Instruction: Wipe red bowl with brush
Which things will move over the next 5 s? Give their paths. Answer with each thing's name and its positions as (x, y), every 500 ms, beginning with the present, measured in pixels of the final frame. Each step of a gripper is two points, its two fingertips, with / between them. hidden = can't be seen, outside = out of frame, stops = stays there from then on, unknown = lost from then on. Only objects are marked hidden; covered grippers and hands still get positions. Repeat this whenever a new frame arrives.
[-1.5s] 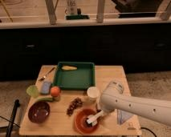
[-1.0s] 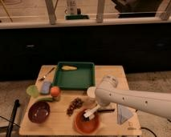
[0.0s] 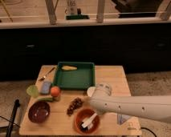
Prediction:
white brush with black bristles: (89, 122) (88, 119) (87, 117) (90, 116) (95, 118) (92, 118) (87, 118) (84, 117) (96, 117) (97, 114) (89, 114)
red bowl: (87, 121) (88, 121) (89, 121) (89, 121) (89, 122) (89, 122) (90, 121) (90, 121) stops
robot's right gripper: (98, 114)/(97, 113) (108, 110)/(107, 109) (100, 108)/(99, 107) (93, 112)/(92, 111) (103, 113)/(102, 112) (107, 109)/(106, 108) (94, 108)/(93, 107) (93, 110)/(92, 109) (107, 111)/(106, 110) (106, 108)/(105, 107) (95, 107)/(94, 106)

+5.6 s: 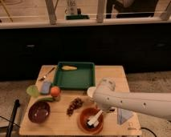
white brush with black bristles: (95, 119) (98, 117) (92, 113) (90, 120) (98, 118) (94, 114) (92, 114) stops
robot's right gripper: (104, 112)/(103, 111) (107, 109)/(106, 108) (100, 106)/(99, 106) (98, 112)/(97, 111) (106, 110)/(105, 109) (100, 106)/(99, 105) (98, 106)/(97, 106) stops

